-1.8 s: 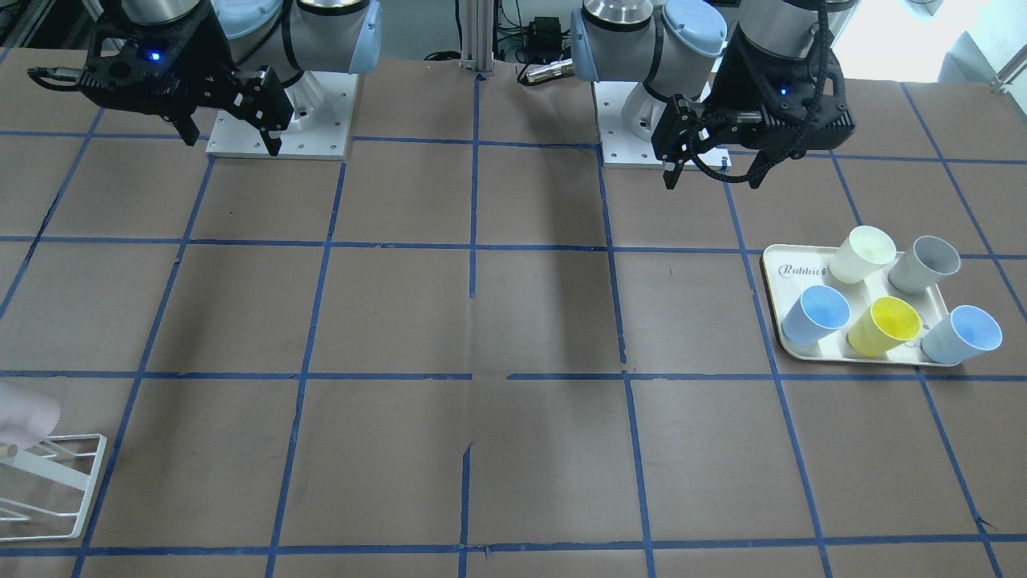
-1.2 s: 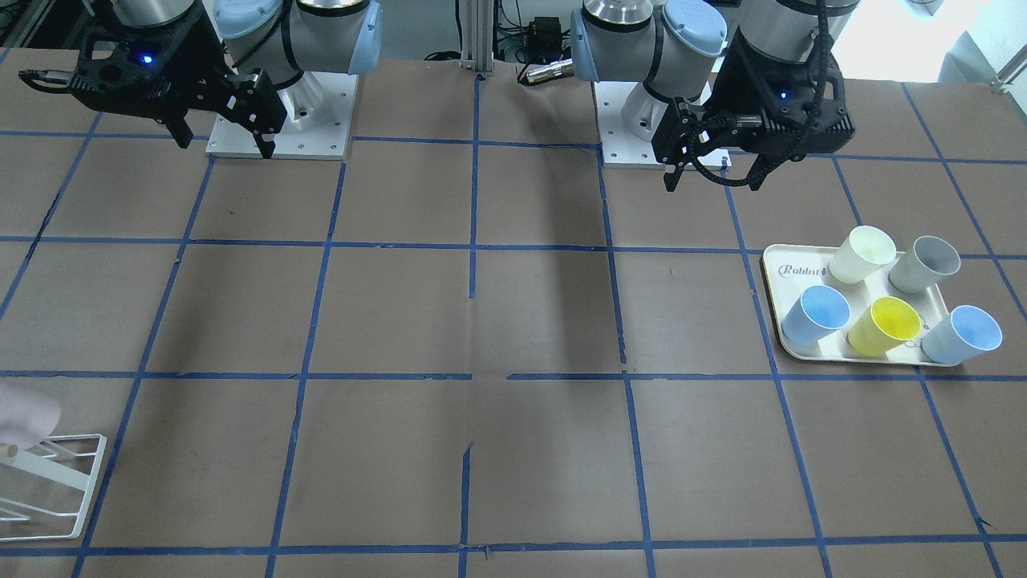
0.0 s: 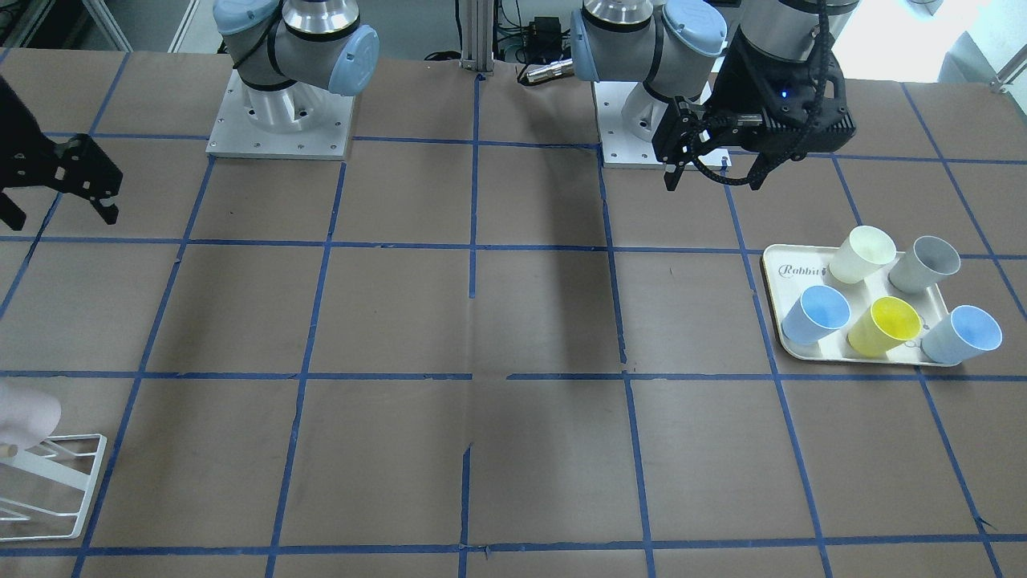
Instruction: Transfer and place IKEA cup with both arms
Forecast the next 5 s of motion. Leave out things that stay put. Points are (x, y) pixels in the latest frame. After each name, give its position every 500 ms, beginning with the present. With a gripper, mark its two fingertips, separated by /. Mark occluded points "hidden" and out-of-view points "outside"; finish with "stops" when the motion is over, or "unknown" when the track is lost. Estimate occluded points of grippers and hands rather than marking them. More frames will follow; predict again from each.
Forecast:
pale pink cup: (22, 414) (22, 414) (22, 414) (22, 414) (24, 414) (24, 415) (23, 415) (23, 416) (19, 414) (18, 393) (23, 350)
robot's right gripper: (88, 235)/(2, 244) (38, 297)/outside (26, 351)/outside (28, 369)/outside (37, 369)/outside (44, 375)/outside (39, 378)/outside (30, 381)/outside (26, 378)/outside (15, 357)/outside outside

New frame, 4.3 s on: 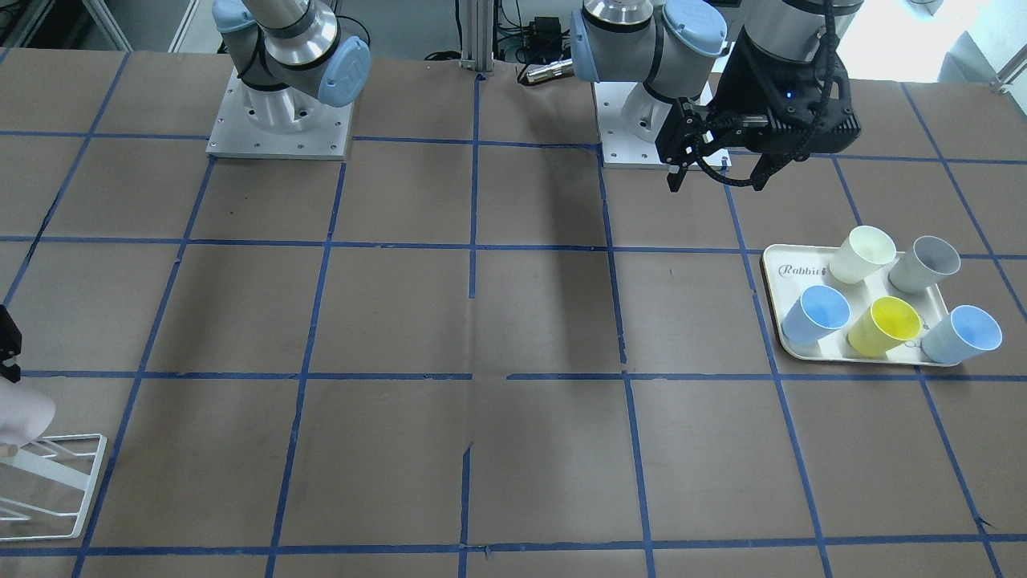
pale pink cup: (16, 413) (21, 369) (25, 326) (105, 288) (254, 256) (404, 223) (459, 213) (485, 210) (510, 207) (521, 204) (525, 204)
robot's left gripper: (750, 187)/(674, 188) (750, 187)/(674, 188) (747, 185)/(672, 185) (751, 180)/(677, 174) (744, 180)/(682, 161) (700, 192)/(669, 160) (627, 213)/(626, 179) (578, 222)/(578, 188) (567, 233)/(569, 200) (555, 231)/(558, 197) (548, 227)/(550, 195)
robot's right gripper: (20, 370)/outside (0, 335)/outside (8, 279)/outside (164, 258)/(109, 280) (328, 235)/(286, 263) (414, 181)/(390, 217) (452, 165)/(447, 197) (477, 177)/(479, 203) (486, 175)/(488, 200) (499, 171)/(499, 196) (502, 174)/(502, 197)

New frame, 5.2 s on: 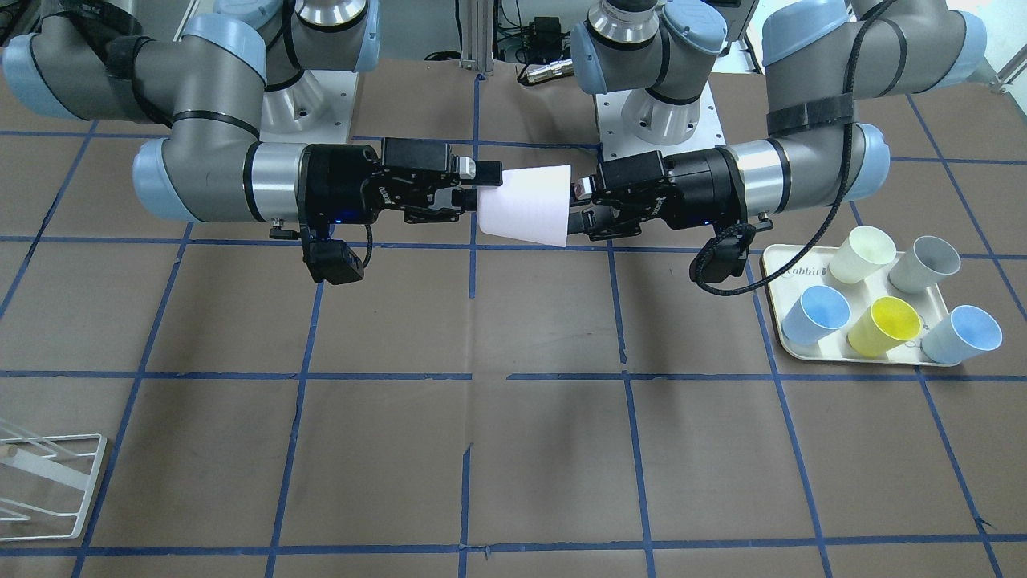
pale pink cup: (526, 204) (528, 202) (530, 199) (531, 197) (547, 196) (638, 209) (724, 223) (787, 235) (800, 242) (804, 247) (807, 252)
robot's left gripper: (546, 227)/(547, 200) (543, 225)/(544, 204) (539, 214)/(539, 213) (541, 209)/(541, 208) (560, 209)/(559, 208) (643, 213)/(641, 212) (751, 228)/(750, 228) (818, 242)/(816, 242) (829, 247)/(827, 247) (828, 254)/(827, 254) (830, 260)/(829, 260)
robot's right gripper: (502, 174)/(502, 196) (502, 174)/(502, 196) (503, 175)/(503, 195) (495, 175)/(495, 199) (415, 209)/(429, 229) (353, 241)/(343, 243) (312, 206)/(269, 195) (305, 193)/(241, 176) (295, 188)/(225, 176) (288, 184)/(217, 171) (288, 182)/(216, 170)

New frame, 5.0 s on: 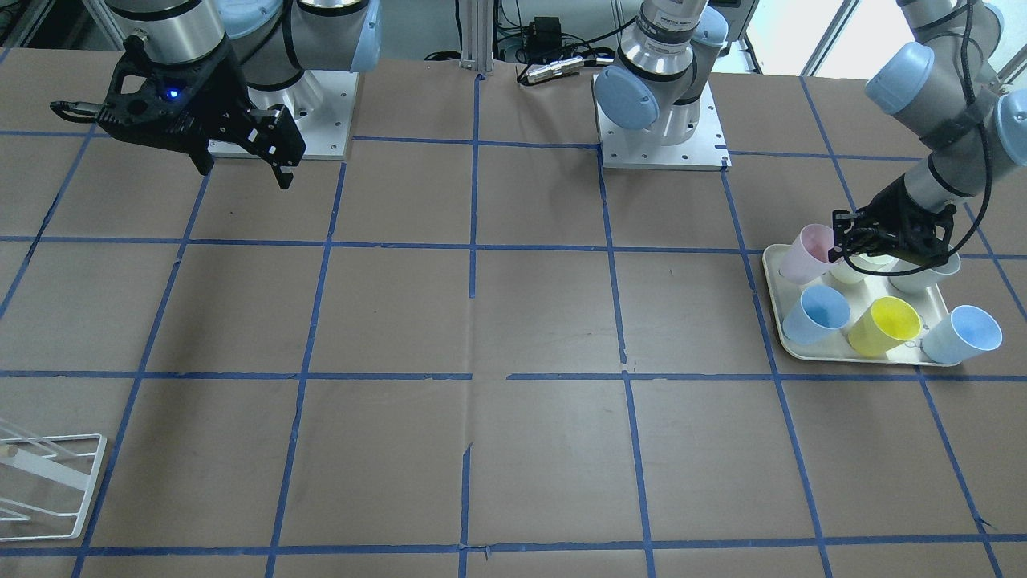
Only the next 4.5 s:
robot's left gripper: (830, 260)/(829, 260) (827, 259)/(825, 259) (824, 258)/(820, 257) (832, 257)/(814, 251) (856, 245)/(827, 236) (864, 240)/(822, 231) (769, 206)/(696, 205) (724, 179)/(648, 180) (743, 182)/(666, 184) (748, 186)/(670, 185)

